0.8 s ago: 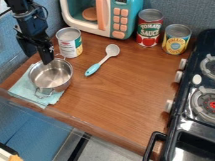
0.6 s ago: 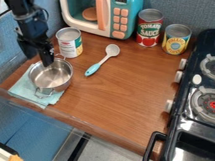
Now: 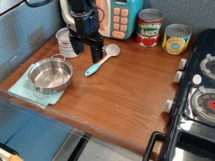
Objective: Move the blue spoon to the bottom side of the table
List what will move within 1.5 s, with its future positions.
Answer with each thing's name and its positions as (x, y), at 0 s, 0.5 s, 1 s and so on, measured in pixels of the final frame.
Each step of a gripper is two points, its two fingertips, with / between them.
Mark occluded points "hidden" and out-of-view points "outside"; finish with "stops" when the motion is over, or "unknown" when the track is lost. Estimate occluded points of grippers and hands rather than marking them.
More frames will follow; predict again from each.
spoon with blue handle: (103, 60) (104, 60) (108, 59) (113, 59)
black robot gripper: (79, 54)/(96, 63) (87, 62)/(103, 69) (92, 66)/(105, 72) (97, 70)/(106, 74)

